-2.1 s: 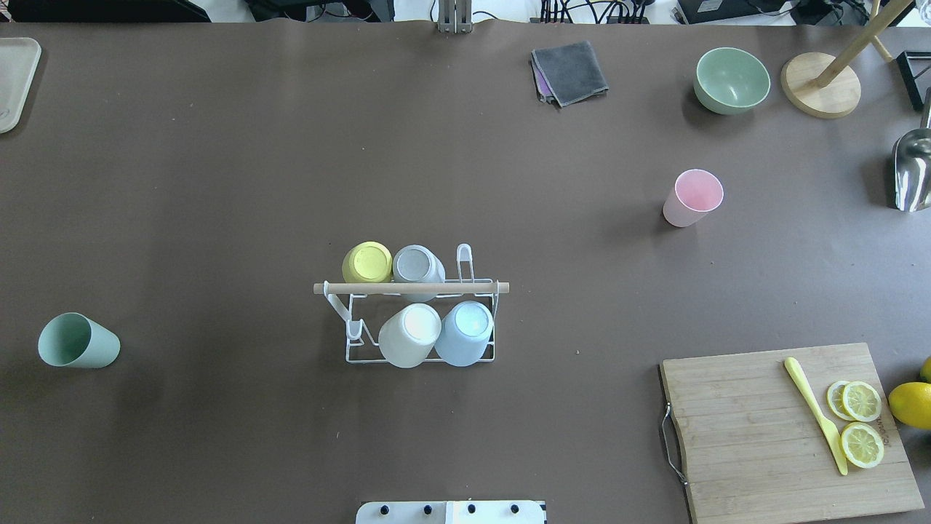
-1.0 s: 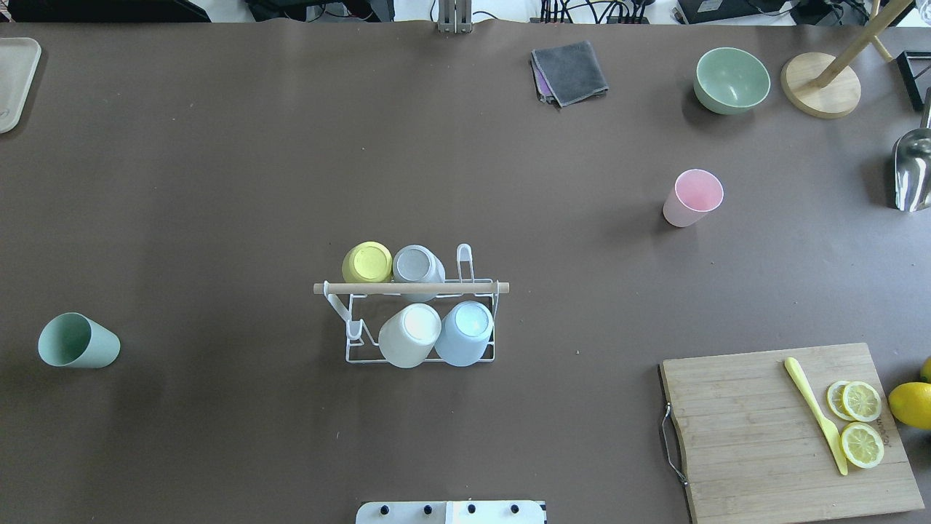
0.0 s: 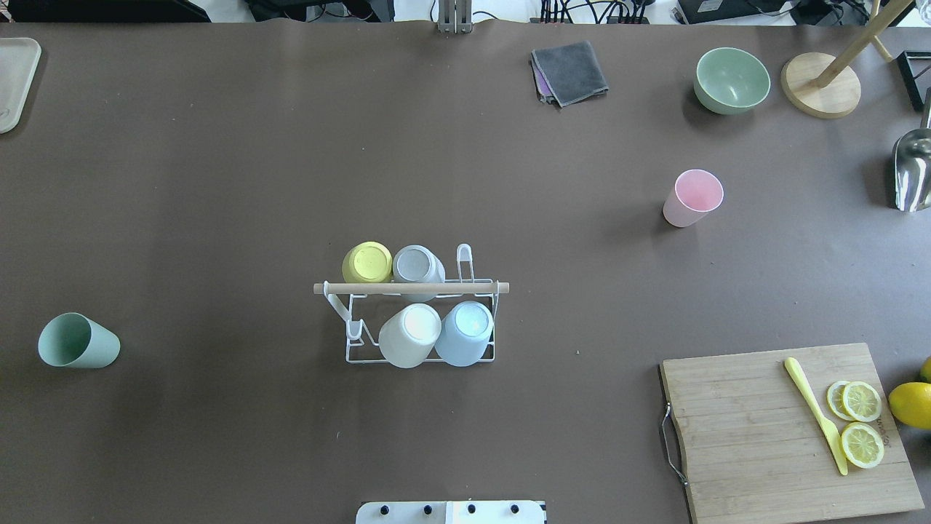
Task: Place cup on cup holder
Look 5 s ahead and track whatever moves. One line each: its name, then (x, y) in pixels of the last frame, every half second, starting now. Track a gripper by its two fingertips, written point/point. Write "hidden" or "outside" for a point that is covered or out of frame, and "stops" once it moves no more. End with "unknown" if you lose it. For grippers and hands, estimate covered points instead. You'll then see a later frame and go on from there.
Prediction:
robot's left gripper: outside outside outside outside/(21, 201) outside/(63, 241) (11, 227)/(75, 251) (8, 239)/(76, 264) (17, 247)/(84, 272) (32, 248)/(89, 277) (39, 247)/(82, 280) (74, 252)/(113, 284)
robot's right gripper: outside outside outside (864, 136)/(919, 126) (779, 114)/(830, 100) (717, 73)/(768, 58) (678, 98)/(726, 83) (661, 130)/(705, 111) (663, 147)/(705, 123) (659, 164)/(699, 140) (649, 180)/(689, 157)

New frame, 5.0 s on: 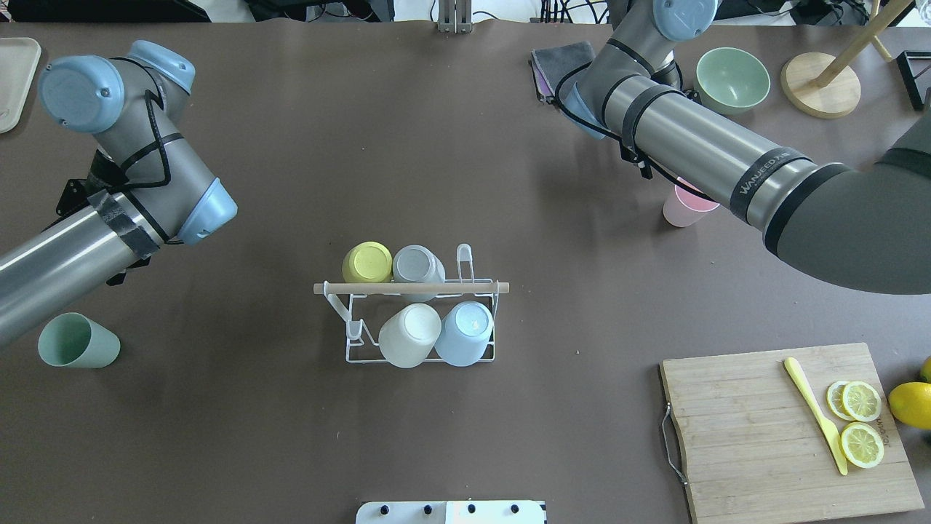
mint green cup: (79, 341) (79, 341) (79, 341) (79, 341) (79, 341) hidden (79, 341) (78, 341) (76, 342) (71, 340) (63, 327)
robot's left gripper: (73, 251)/(113, 283) (88, 275)/(124, 308) (91, 298)/(125, 332) (78, 310)/(112, 345) (72, 319)/(102, 353) (64, 329)/(93, 365) (58, 332)/(88, 368) (54, 339)/(84, 375) (47, 340)/(78, 377) (42, 339)/(69, 374) (35, 313)/(59, 346)
robot's right gripper: (649, 179)/(689, 156) (652, 190)/(690, 165) (657, 203)/(693, 176) (669, 207)/(703, 179) (673, 210)/(707, 182) (671, 213)/(706, 185) (671, 218)/(706, 191) (672, 221)/(706, 194) (678, 223)/(703, 203) (676, 192)/(702, 172) (659, 139)/(686, 118)

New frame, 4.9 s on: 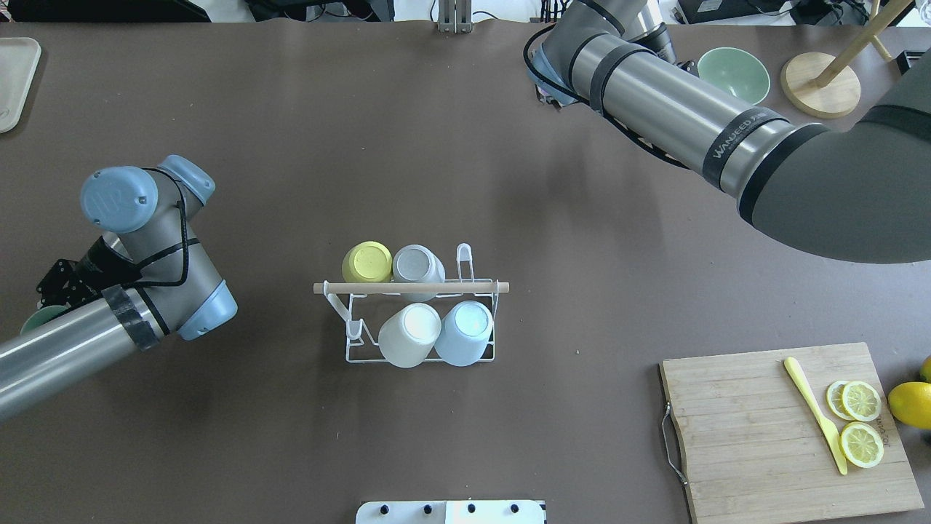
mint green cup: (63, 327) hidden (118, 178) (120, 160) (142, 111) (173, 137) (210, 174) (252, 213) (285, 248) (311, 282) (332, 307)
pink cup: hidden hidden hidden hidden hidden hidden (575, 103) (542, 112) (516, 134) (498, 167) (480, 196)
robot's left gripper: (35, 327)/(60, 360) (47, 265)/(70, 299) (82, 184)/(106, 222) (105, 135)/(133, 180) (132, 93)/(164, 145) (167, 105)/(203, 162) (215, 155)/(248, 212) (262, 192)/(292, 249) (293, 229)/(319, 282) (316, 264)/(339, 316) (339, 288)/(360, 340)
robot's right gripper: (665, 156)/(693, 136) (647, 104)/(675, 83) (637, 98)/(667, 76) (625, 112)/(656, 89) (592, 120)/(625, 99) (558, 101)/(592, 82) (550, 109)/(579, 87) (510, 108)/(537, 83) (491, 141)/(514, 115) (476, 161)/(495, 136) (459, 200)/(473, 171)

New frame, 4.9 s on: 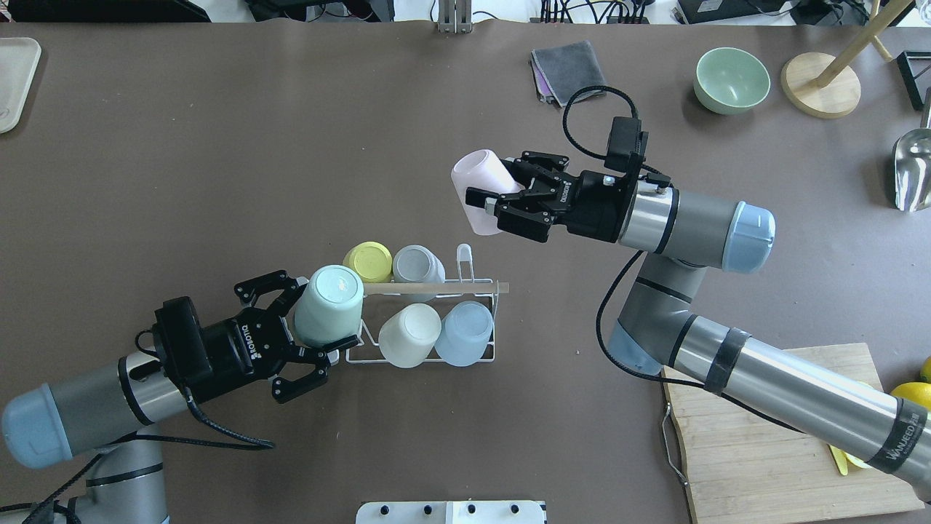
mint green cup: (329, 306) (338, 312) (345, 316) (354, 324) (354, 336) stops
pink cup: (486, 191) (468, 208) (453, 228) (453, 243) (460, 242) (466, 239) (469, 241) (463, 263) stops
robot's left gripper: (332, 283)/(354, 335) (346, 292)/(367, 345) (349, 293)/(370, 346) (349, 292)/(370, 347) (345, 290)/(369, 351) (331, 274)/(358, 338) (267, 165)/(308, 225) (188, 86)/(241, 130) (115, 74)/(168, 104) (19, 98)/(81, 106) outside
robot's right gripper: (466, 190)/(481, 162) (444, 206)/(460, 176) (428, 238)/(443, 205) (431, 247)/(445, 214) (437, 247)/(451, 214) (446, 241)/(459, 207) (451, 243)/(467, 203) (457, 238)/(475, 192) (469, 152)/(497, 113) (478, 96)/(521, 67) (545, 109)/(594, 88)

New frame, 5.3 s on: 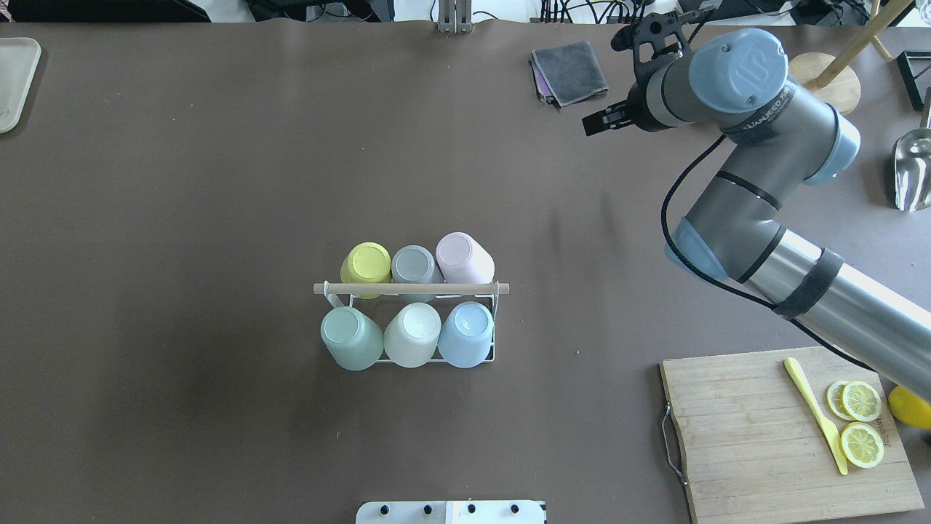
robot's right gripper: (596, 124)/(646, 107) (720, 133)/(782, 126) (862, 137)/outside outside outside outside outside stops

